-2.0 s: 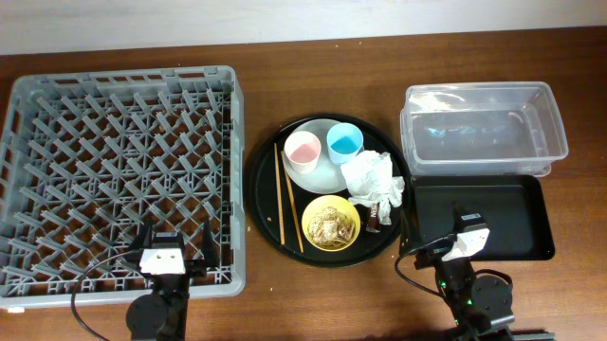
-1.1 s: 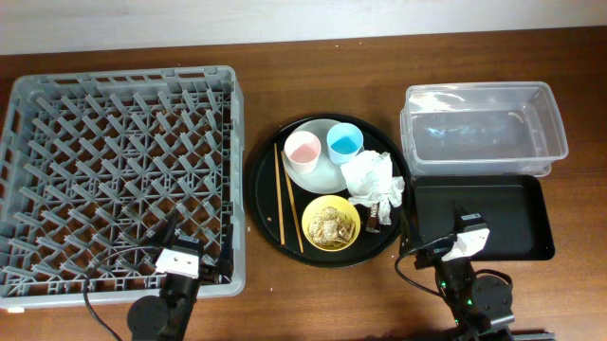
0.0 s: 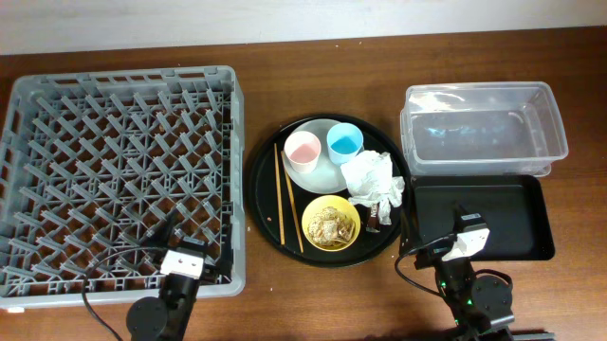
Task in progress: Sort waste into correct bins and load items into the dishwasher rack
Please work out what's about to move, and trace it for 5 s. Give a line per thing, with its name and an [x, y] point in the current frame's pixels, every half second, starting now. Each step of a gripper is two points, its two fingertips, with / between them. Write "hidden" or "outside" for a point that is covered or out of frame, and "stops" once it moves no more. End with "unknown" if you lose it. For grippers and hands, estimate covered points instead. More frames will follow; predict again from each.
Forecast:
wooden chopstick: [279, 193] [279, 193] [279, 193] [279, 193] [279, 193] [279, 193] [279, 193] [279, 193] [279, 193] [277, 193] [255, 167]
pink cup: [303, 152] [303, 152] [303, 152] [302, 152] [300, 152] [303, 160] [311, 172] [315, 178] [302, 158] [304, 160] [317, 175]
left gripper: [175, 212]/[230, 225] [182, 218]/[241, 235] [244, 175]/[264, 196] [276, 180]/[289, 186] [276, 192]/[293, 196] [277, 193]/[295, 195] [278, 186]/[296, 188] [278, 183]/[296, 185] [277, 197]/[290, 201] [275, 201]/[285, 204] [252, 175]/[259, 176]

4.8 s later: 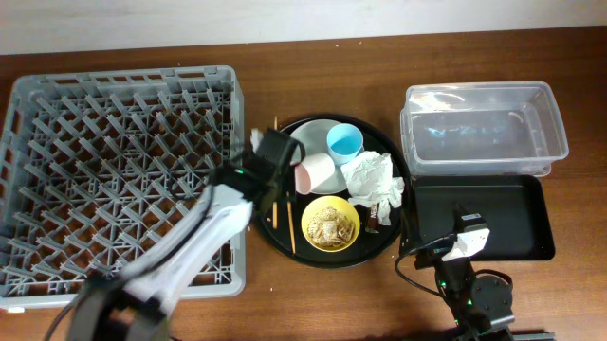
wooden chopstick: [275, 171] [224, 159] [226, 169] [229, 177] stops
wooden chopstick: [289, 203] [289, 203] [289, 203] [289, 203] [285, 200] [230, 148] [229, 183] stops
pink cup: [314, 173] [321, 177] [321, 177] [322, 177] [323, 177] [322, 176] [322, 176] [323, 176] [325, 177] [327, 176] [314, 157]
left gripper: [272, 180]/[280, 181] [221, 169]/[229, 170] [255, 183]/[267, 186] [282, 197]/[298, 201] [283, 202]/[291, 205] [228, 161]/[236, 163] [221, 174]/[235, 175] [279, 147]/[295, 181] [315, 130]/[329, 182] [321, 133]/[328, 180] [307, 140]/[312, 164]

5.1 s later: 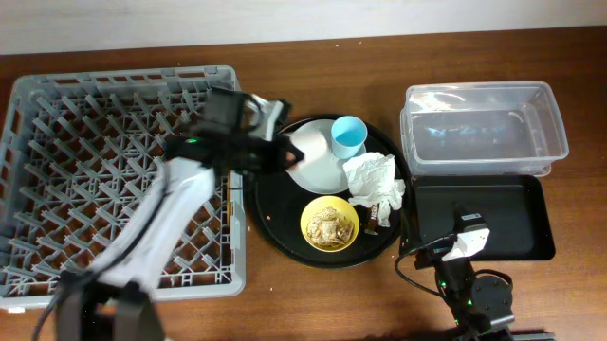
pink cup: [306, 149] [225, 110] [211, 114] [188, 120] [185, 139] stops
crumpled white napkin: [375, 185] [375, 185] [375, 185] [375, 185] [375, 185] [375, 185] [375, 185] [375, 185] [375, 185] [401, 171] [435, 153]
left gripper: [298, 143]/[303, 157] [211, 113]/[212, 119] [198, 116]/[200, 121] [170, 118]/[168, 128] [179, 112]/[167, 140] [324, 147]/[316, 179] [305, 156]/[301, 192] [301, 155]/[297, 193] [301, 154]/[297, 192] [300, 152]/[297, 190] [300, 150]/[296, 187]
right gripper: [402, 212]/[457, 202] [402, 212]/[457, 202] [402, 212]/[457, 202] [402, 212]/[457, 202] [402, 212]/[457, 202] [402, 214]/[456, 202] [400, 220]/[450, 205] [380, 209]/[389, 188] [367, 200]/[365, 175] [361, 196]/[357, 170] [355, 193]/[349, 168]

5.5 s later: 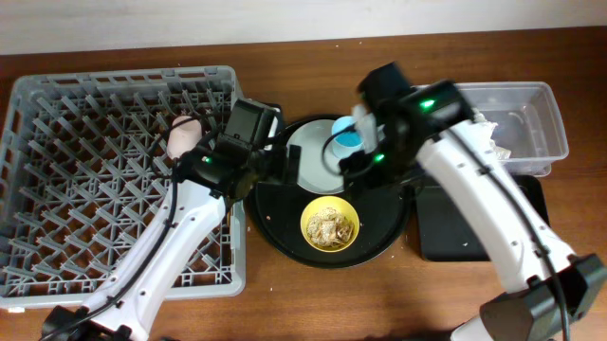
yellow bowl: [330, 224] [330, 224] [332, 226] [377, 216] [459, 207] [480, 202] [477, 198] [463, 201] [400, 213] [336, 225] [323, 227]
food scraps: [330, 227] hidden hidden hidden [465, 216] [485, 227] [477, 231] stops
left gripper: [300, 147]/[296, 185] [204, 136]/[214, 171] [159, 131]/[176, 165] stops
right gripper: [349, 190]/[341, 165] [317, 222]/[321, 204] [303, 234]/[312, 223] [350, 219]/[356, 212] [446, 201]/[449, 194] [484, 193]/[486, 186] [489, 190]/[491, 184] [476, 193]/[479, 186] [398, 205]/[403, 199] [320, 216]/[326, 212] [325, 176]/[322, 162]

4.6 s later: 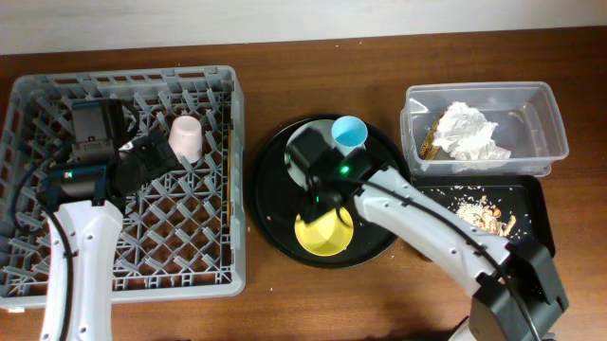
blue cup: [348, 136] hidden hidden hidden [322, 167] [297, 165] [286, 161] [276, 149] [275, 149] [271, 147] [248, 148]
left gripper: [159, 131]/[176, 165] [159, 131]/[176, 165] [159, 131]/[176, 165] [173, 134]/[188, 167] [242, 148]/[248, 179] [281, 157]/[290, 193] [283, 156]/[293, 193] [267, 149]/[281, 179] [267, 149]/[280, 178] [264, 148]/[277, 176] [243, 147]/[253, 172]
right gripper: [304, 219]/[311, 214] [331, 165]/[325, 149] [336, 155]/[329, 139] [335, 160]/[330, 144] [327, 180]/[337, 156] [300, 185]/[317, 160] [294, 184]/[311, 152] [314, 181]/[320, 165] [318, 148]/[318, 141] [312, 156]/[311, 148] [336, 149]/[336, 141]

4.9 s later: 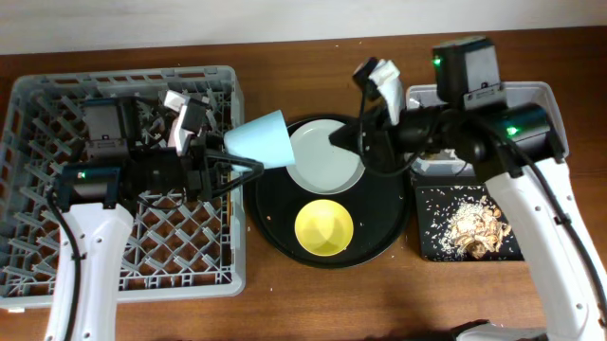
blue cup: [260, 142] [199, 170] [201, 171] [209, 184] [209, 182] [209, 182] [209, 182] [209, 182] [209, 182] [209, 182] hidden
yellow bowl: [323, 227] [323, 227] [323, 227] [323, 227] [323, 227] [323, 227] [324, 199] [295, 138] [220, 90] [206, 99] [207, 103]
left gripper: [252, 144]/[264, 169] [204, 159]/[210, 188] [207, 157]/[212, 186] [211, 150]/[217, 180] [331, 222]/[313, 250] [342, 219]/[330, 239] [348, 197]/[340, 208] [307, 139]/[301, 147] [208, 76]/[205, 84] [132, 59]/[143, 84] [286, 112]/[284, 147]
right gripper: [331, 143]/[330, 136] [358, 171]/[359, 161] [358, 175]/[359, 163] [342, 177]/[343, 169] [429, 132]/[433, 110] [445, 133]/[451, 109] [455, 134]/[461, 108] stops

